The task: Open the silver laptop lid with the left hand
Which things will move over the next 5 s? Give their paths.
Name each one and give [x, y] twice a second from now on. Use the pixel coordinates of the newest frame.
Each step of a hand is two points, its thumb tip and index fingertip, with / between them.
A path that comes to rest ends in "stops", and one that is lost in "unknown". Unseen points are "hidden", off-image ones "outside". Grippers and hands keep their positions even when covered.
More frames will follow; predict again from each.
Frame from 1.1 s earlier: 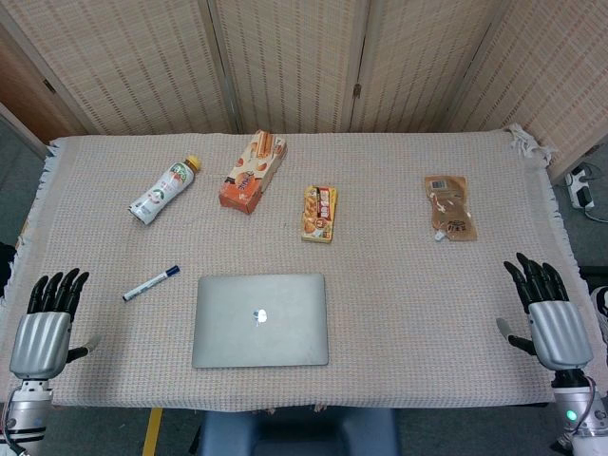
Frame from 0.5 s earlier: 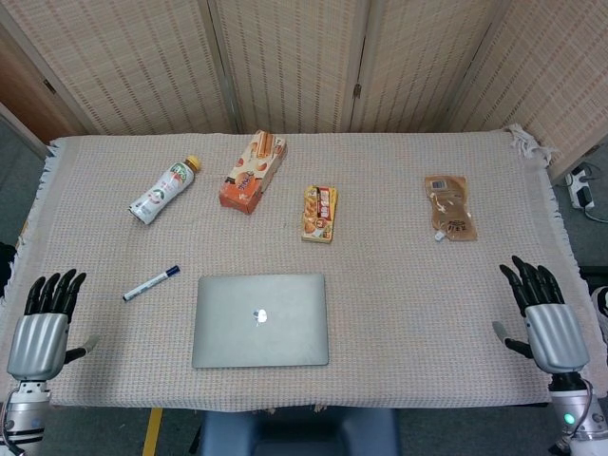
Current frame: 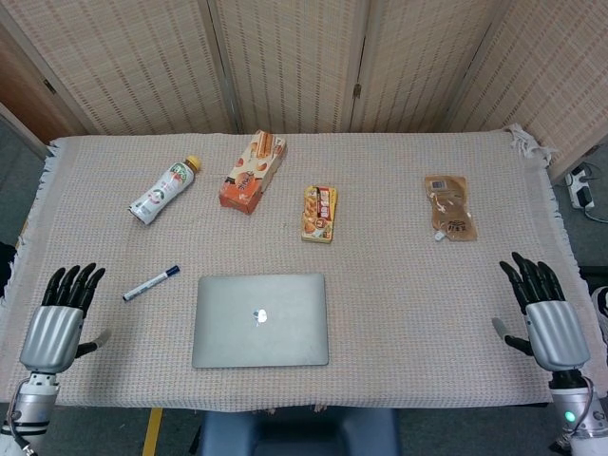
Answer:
silver laptop: [260, 320] [260, 320] [260, 320] [260, 320] [260, 320] [260, 314] [259, 300] [258, 285] [260, 279] [261, 277] [261, 274]
left robot hand: [108, 331]/[104, 269] [185, 339]/[207, 285] [241, 359]/[276, 314] [261, 370]/[300, 330] [264, 370]/[302, 330] [261, 362]/[294, 323] [257, 342]/[282, 308] [252, 312]/[273, 279] [254, 294]/[274, 260] [257, 292]/[279, 259] [260, 289]/[282, 255]
right robot hand: [493, 318]/[500, 261] [491, 316]/[497, 260] [489, 317]/[495, 260] [488, 318]/[494, 261] [488, 319]/[494, 263] [486, 320]/[491, 264] [472, 328]/[472, 272] [434, 344]/[418, 299] [380, 353]/[348, 327] [339, 349]/[307, 329] [323, 343]/[293, 325]

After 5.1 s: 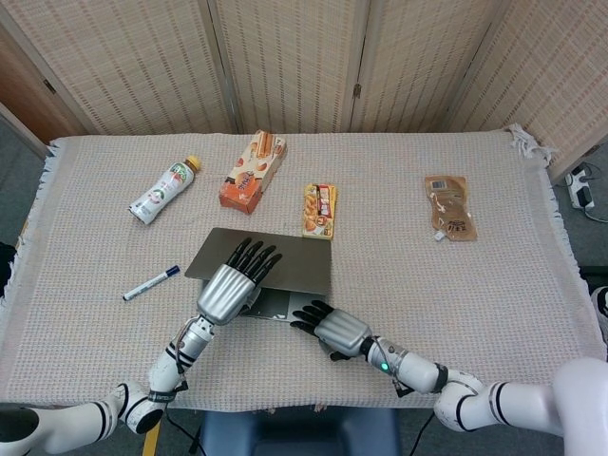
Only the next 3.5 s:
silver laptop: [261, 274] [262, 271] [263, 264] [264, 250] [265, 241] stops
left robot hand: [260, 288]/[282, 255] [244, 262]/[258, 219] [224, 226]/[228, 175] [212, 196]/[206, 142] [205, 181]/[193, 129] [191, 185]/[180, 133] [146, 230]/[137, 177] [99, 291]/[83, 237]
right robot hand: [320, 342]/[291, 324] [318, 340]/[289, 322] [317, 337]/[288, 319] [316, 333]/[289, 315] [316, 331]/[289, 313] [320, 325]/[293, 305] [379, 296]/[353, 267] [461, 293]/[444, 254]

